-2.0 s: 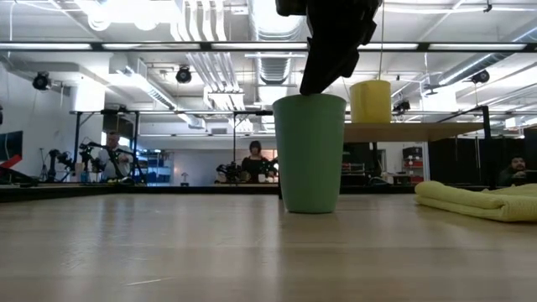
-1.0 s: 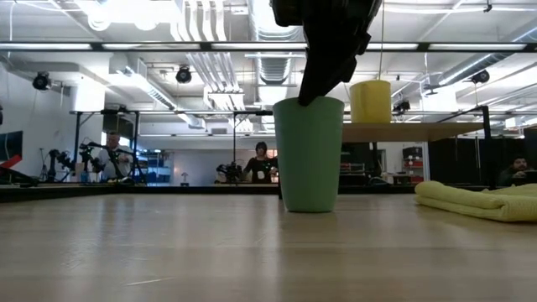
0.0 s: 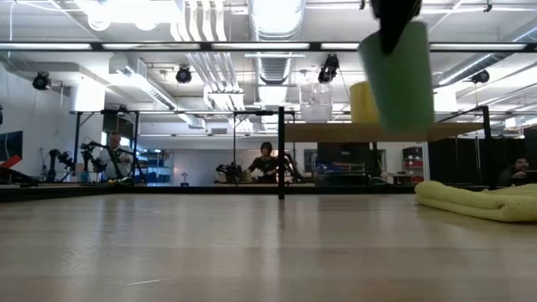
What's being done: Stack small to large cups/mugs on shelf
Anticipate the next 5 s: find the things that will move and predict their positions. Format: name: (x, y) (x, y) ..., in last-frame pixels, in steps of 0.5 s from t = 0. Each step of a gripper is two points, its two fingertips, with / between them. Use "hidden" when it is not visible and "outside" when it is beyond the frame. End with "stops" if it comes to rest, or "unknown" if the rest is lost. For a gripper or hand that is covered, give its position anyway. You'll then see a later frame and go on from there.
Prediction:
green plastic cup: (399, 75) (422, 37) (449, 49) (447, 63) (441, 73) (435, 83) (431, 92) stops
robot's right gripper: (384, 59)/(384, 60) (410, 18)/(410, 18) (436, 30)/(436, 30) (433, 51)/(433, 51) (418, 68)/(418, 68) (415, 78)/(415, 78) (413, 78)/(417, 79) (408, 78)/(412, 78) (409, 56)/(413, 57) (390, 0)/(394, 4) outside

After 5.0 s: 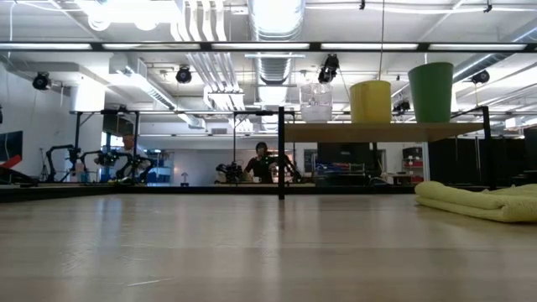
robot's left gripper: outside outside outside outside outside outside (127, 9)/outside (138, 40)/(134, 29) (139, 62)/(136, 52) (139, 76)/(136, 66) (139, 76)/(137, 66)
robot's right gripper: outside outside outside outside outside (394, 42)/(396, 46) (410, 64)/(411, 69) (418, 74)/(418, 79) (417, 88)/(417, 93) stops

